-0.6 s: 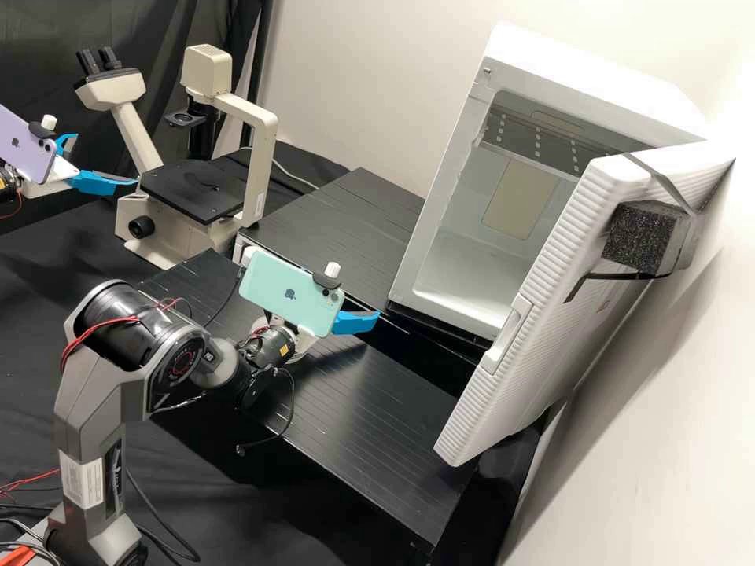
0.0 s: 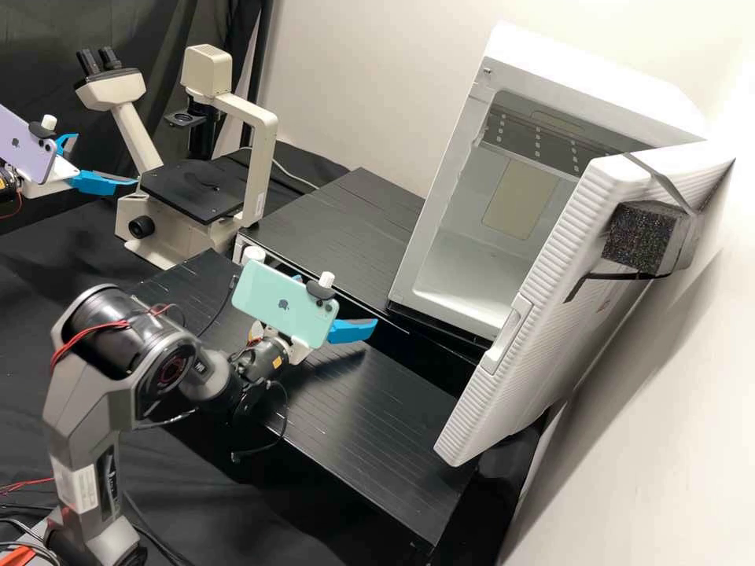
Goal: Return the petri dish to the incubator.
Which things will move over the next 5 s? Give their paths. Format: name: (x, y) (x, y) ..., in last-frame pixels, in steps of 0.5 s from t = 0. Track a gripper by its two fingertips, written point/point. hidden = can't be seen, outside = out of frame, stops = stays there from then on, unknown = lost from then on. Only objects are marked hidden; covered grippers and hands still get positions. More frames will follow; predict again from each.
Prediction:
clear petri dish: (280, 337) (280, 337) (280, 337) (280, 337) (280, 337) (280, 337) (284, 337) (288, 338) (335, 355) (400, 341) (456, 300)
robot's right gripper: (374, 324)/(302, 282) (339, 339)/(257, 287) (315, 339)/(227, 295) (305, 357)/(220, 316) (320, 368)/(236, 327) (309, 353)/(254, 325) (313, 356)/(261, 328) (316, 356)/(264, 327) (364, 383)/(315, 343) (447, 361)/(401, 314) (496, 306)/(451, 266)

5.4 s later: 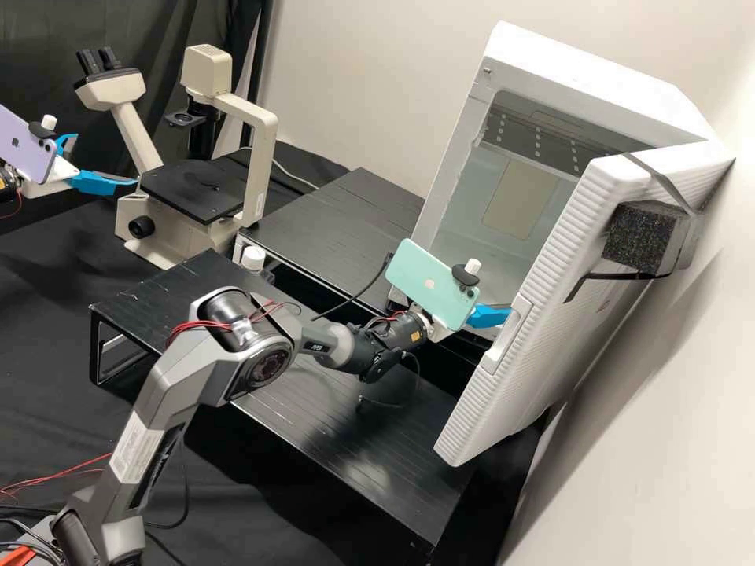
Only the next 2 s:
robot's right gripper: (512, 308)/(469, 273) (518, 321)/(459, 269) (516, 322)/(453, 270) (512, 334)/(448, 280) (487, 351)/(418, 286)

